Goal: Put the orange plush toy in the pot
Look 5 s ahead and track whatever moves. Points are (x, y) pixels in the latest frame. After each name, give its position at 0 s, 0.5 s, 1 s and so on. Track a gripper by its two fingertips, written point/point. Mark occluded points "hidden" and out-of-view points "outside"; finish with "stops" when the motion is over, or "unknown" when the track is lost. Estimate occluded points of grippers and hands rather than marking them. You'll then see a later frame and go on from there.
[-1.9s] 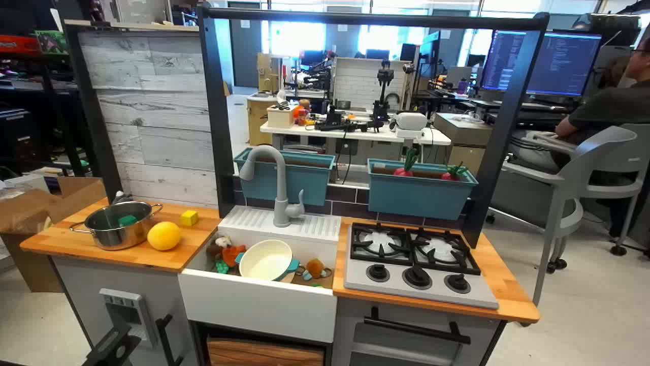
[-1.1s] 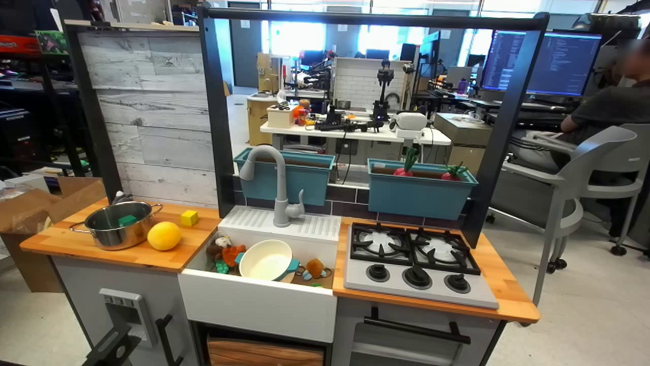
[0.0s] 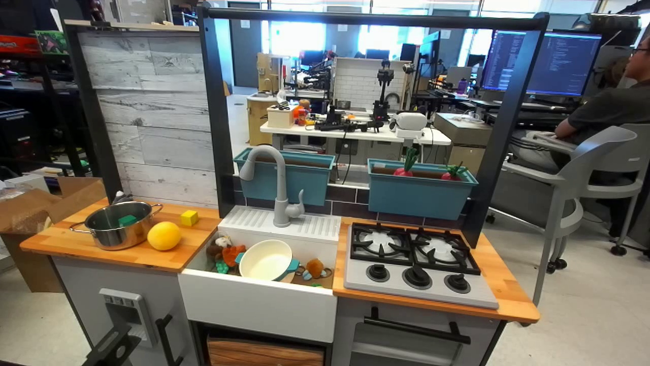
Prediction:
gripper: outside outside outside (32, 67)/outside (111, 113)/(44, 98) (143, 142)/(87, 127) (154, 166)/(105, 153) (168, 185)/(123, 174) (176, 204)/(135, 194) (181, 212)/(143, 202) (183, 228)/(147, 218)

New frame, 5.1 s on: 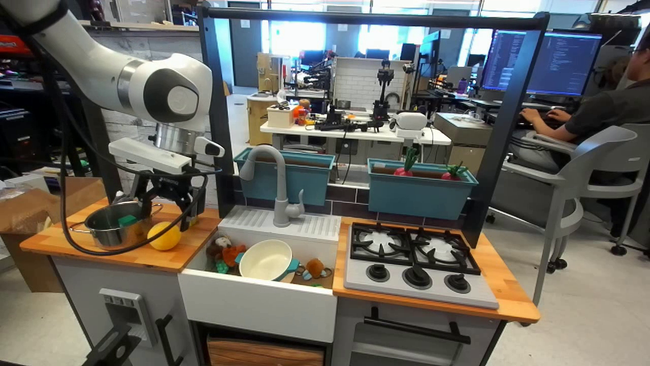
orange round plush toy: (165, 236) (164, 236) (163, 236) (159, 229) (140, 205) (115, 189) (96, 191) (101, 188) (111, 194) (120, 204) (116, 212)
gripper: (183, 230)/(147, 220) (181, 235)/(146, 224) (173, 240)/(150, 233) (165, 234)/(156, 231) (144, 207)/(137, 205) (120, 187)/(111, 186) (100, 191)/(90, 190) (103, 188)/(93, 187) (117, 188)/(107, 187) (133, 185)/(99, 184) (140, 183)/(94, 180)

